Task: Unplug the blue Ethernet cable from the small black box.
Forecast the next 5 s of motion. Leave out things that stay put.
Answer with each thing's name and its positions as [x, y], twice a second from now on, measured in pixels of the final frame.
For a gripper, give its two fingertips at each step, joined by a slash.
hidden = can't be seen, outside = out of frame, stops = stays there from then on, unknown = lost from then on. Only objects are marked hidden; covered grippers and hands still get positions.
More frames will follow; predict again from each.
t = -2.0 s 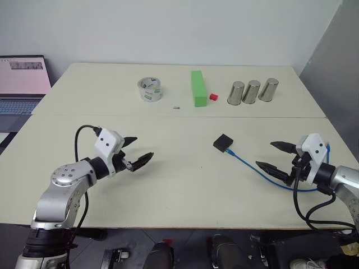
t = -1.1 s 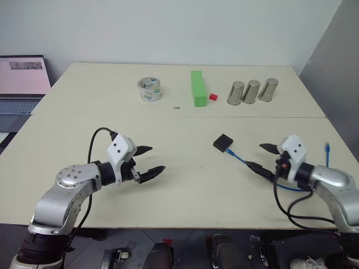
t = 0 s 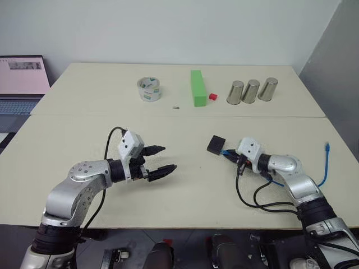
small black box: [216, 145] [185, 150] [179, 154] [179, 155] [181, 159] [186, 162] [185, 162] [186, 165] [186, 169] [188, 173] [184, 173]
blue Ethernet cable: [281, 184] [265, 170] [259, 171] [258, 172] [259, 177] [260, 183] [260, 183] [260, 185] [259, 187] stops
left gripper: [165, 148]/[177, 166] [175, 149]/[183, 161] [181, 152]/[183, 160] [181, 156]/[183, 162] [182, 160]/[183, 165] [186, 163]/[186, 169] [186, 163]/[186, 169] [186, 165]/[186, 172] [186, 169]/[185, 176] [188, 174]/[187, 180] [184, 174]/[184, 180]
right gripper: [225, 151]/[223, 154] [199, 151]/[199, 156] [193, 154]/[194, 159] [193, 154]/[194, 163] [199, 153]/[196, 174] [195, 159]/[191, 174] [196, 161]/[194, 175] [198, 168]/[196, 173] [198, 171]/[196, 177] [200, 175]/[199, 180] [201, 172]/[199, 179]

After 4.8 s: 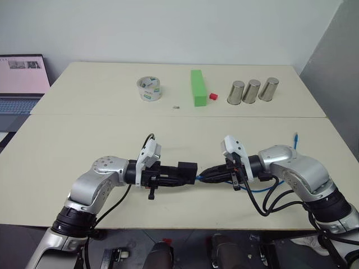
small black box: [187, 173] [181, 173] [181, 173] [181, 173] [182, 176] [183, 178] [183, 178] [181, 180] [175, 177] [153, 143] [137, 126]
blue Ethernet cable: [260, 190] [256, 187] [256, 187] [256, 189] [256, 190] [256, 191] [256, 191] [257, 193] [266, 185] [276, 178] [279, 178]
left gripper: [187, 174]/[186, 180] [181, 174]/[179, 180] [181, 174]/[180, 180] [182, 174]/[181, 181] [182, 177]/[181, 184] [183, 179]/[182, 186] [183, 179]/[182, 186] [181, 181]/[180, 188] [175, 177]/[174, 183] [153, 142]/[155, 147] [138, 124]/[143, 128]
right gripper: [200, 175]/[199, 180] [203, 168]/[201, 178] [195, 172]/[194, 182] [193, 175]/[191, 183] [194, 177]/[193, 184] [193, 176]/[191, 186] [192, 177]/[190, 186] [194, 179]/[193, 185] [212, 153]/[211, 157] [222, 129]/[217, 138] [212, 128]/[205, 142]

